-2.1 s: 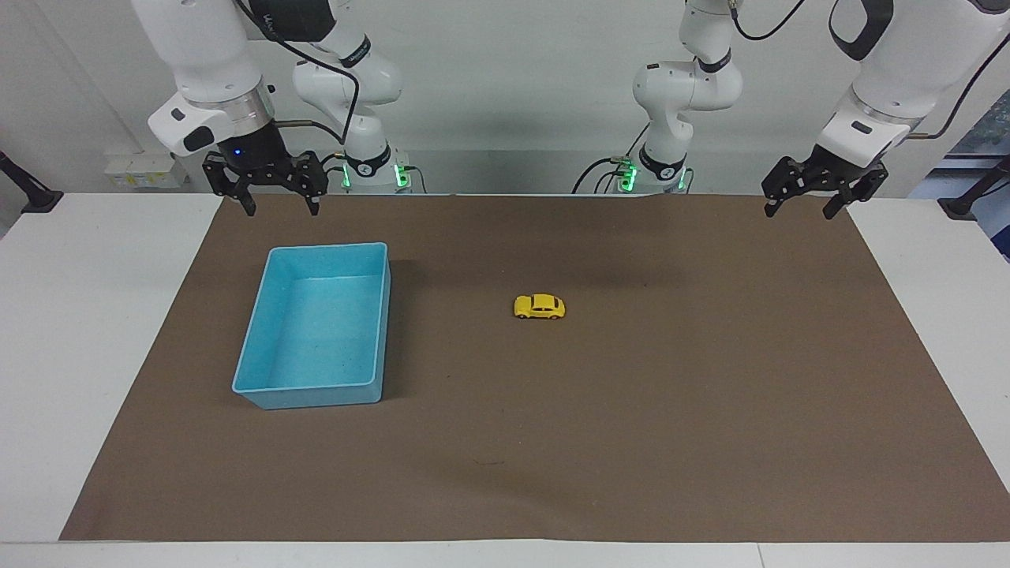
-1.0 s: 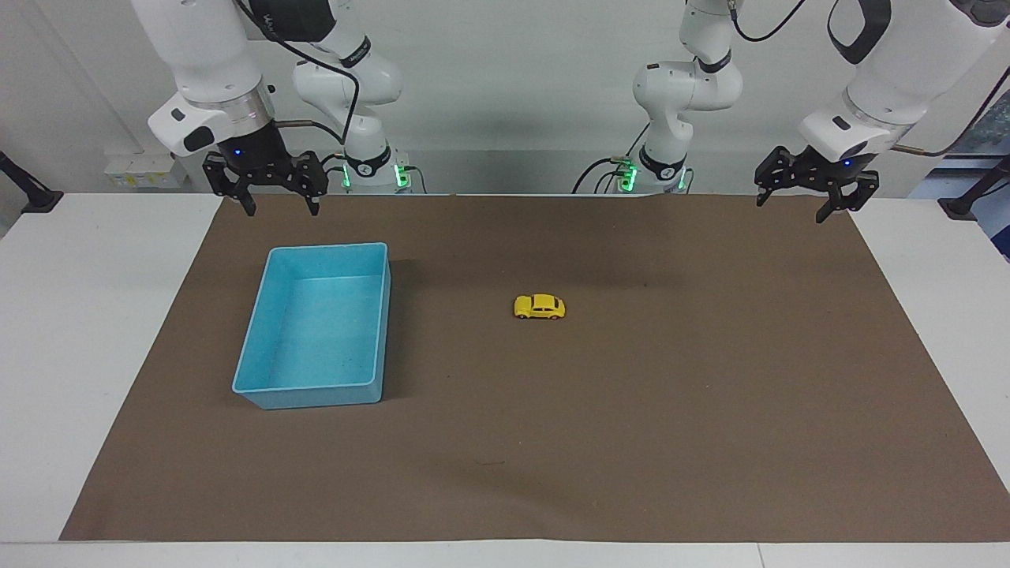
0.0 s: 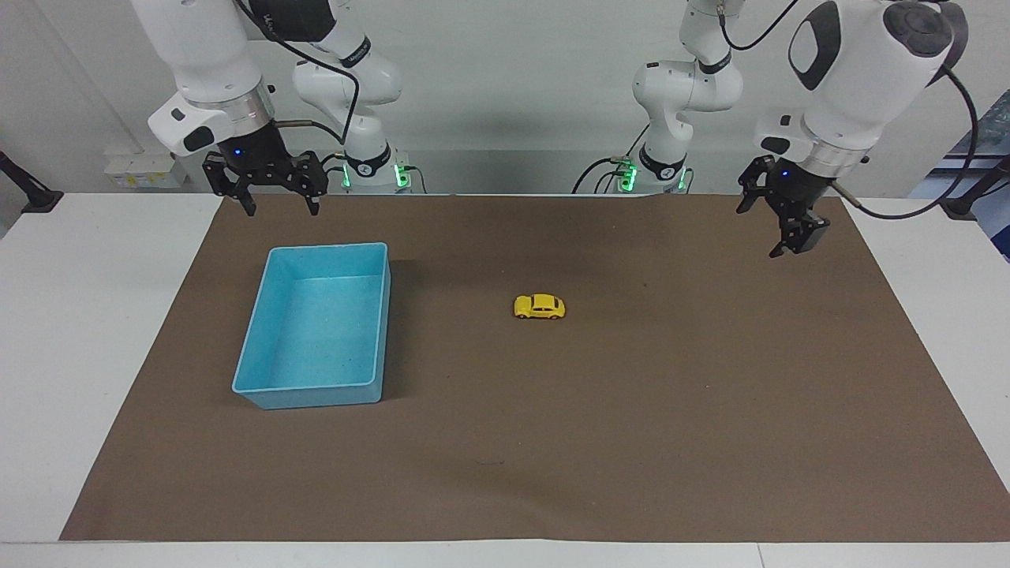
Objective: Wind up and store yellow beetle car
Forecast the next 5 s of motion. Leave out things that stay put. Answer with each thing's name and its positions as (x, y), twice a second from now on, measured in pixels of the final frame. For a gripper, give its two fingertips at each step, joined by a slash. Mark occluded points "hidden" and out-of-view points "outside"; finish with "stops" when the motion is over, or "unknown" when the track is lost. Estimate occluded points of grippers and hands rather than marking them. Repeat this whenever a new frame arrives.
yellow beetle toy car: (540, 306) (540, 306) (540, 306) (540, 306) (540, 306) (540, 306) (540, 306) (538, 304) (541, 304) (558, 305) (584, 307)
robot's left gripper: (743, 213)/(775, 254) (683, 244)/(703, 283) (632, 272)/(645, 309) (575, 293)/(585, 327) (541, 294)/(551, 326) (536, 289)/(545, 321) (534, 291)/(540, 315) (535, 296)/(539, 312) (540, 298)/(543, 314) (556, 298)/(559, 314) (582, 300)/(586, 316)

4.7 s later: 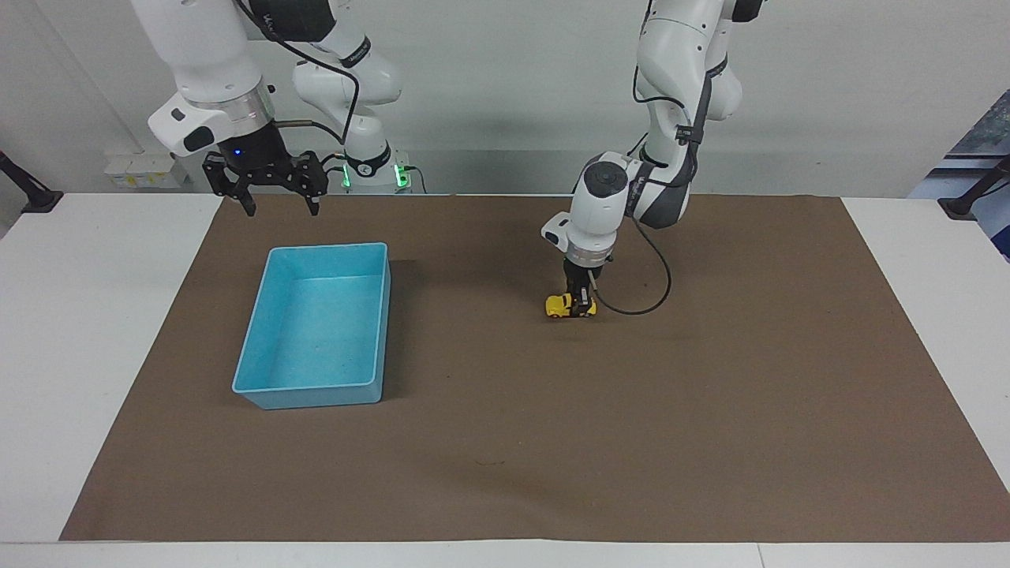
yellow beetle toy car: (571, 306) (595, 308) (605, 308) (634, 309) (537, 296) (448, 283) (415, 278) stops
robot's left gripper: (569, 299)/(573, 315) (593, 300)/(596, 316) (620, 302)/(623, 318) (642, 303)/(646, 319) (649, 282)/(655, 319) (686, 282)/(711, 318) (723, 282)/(774, 304) (767, 269)/(822, 275) (768, 232)/(823, 235) (771, 227)/(825, 226) (784, 226)/(836, 223)
robot's right gripper: (254, 210)/(313, 210) (254, 210)/(313, 210) (254, 210)/(312, 210) (254, 210)/(313, 210) (255, 210)/(313, 210) (256, 210)/(314, 210) (257, 212)/(316, 209) (264, 216)/(323, 200) (302, 214)/(345, 183) (332, 214)/(351, 175) (372, 230)/(380, 192)

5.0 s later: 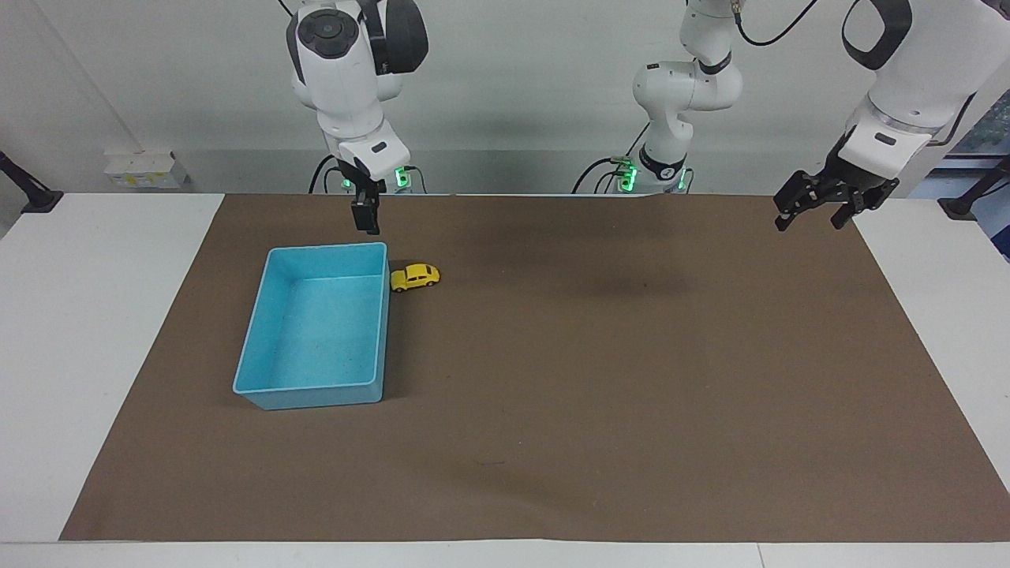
yellow beetle toy car: (415, 278) (415, 278) (415, 278) (415, 278) (415, 278) (415, 278) (418, 280) (427, 284) (406, 283) (330, 296) (316, 303)
robot's right gripper: (373, 231)/(380, 192) (390, 248)/(392, 211) (402, 261)/(402, 226) (407, 270)/(407, 237) (416, 283)/(413, 252) (418, 285)/(415, 266) (423, 286)/(421, 271) (431, 288)/(428, 273) (399, 288)/(400, 271) (328, 303)/(333, 285) (310, 316)/(316, 299)

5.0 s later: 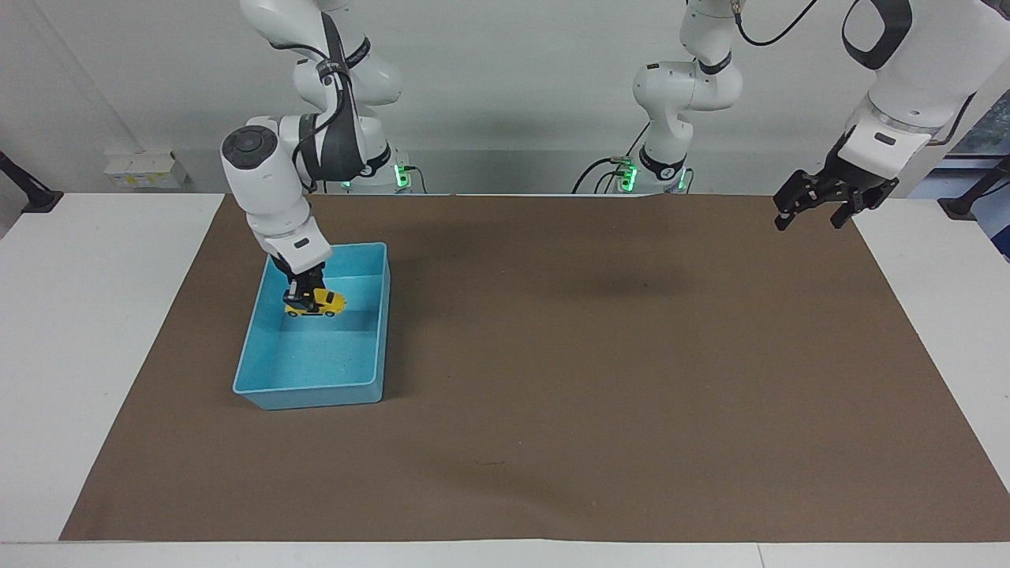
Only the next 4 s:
yellow beetle toy car: (316, 303) (324, 324) (328, 327) stops
robot's right gripper: (310, 317)/(316, 299) (322, 332)/(328, 314) (324, 342)/(333, 312) (320, 337)/(341, 300) (297, 311)/(337, 280) (274, 283)/(330, 268) (277, 264)/(334, 262) stops

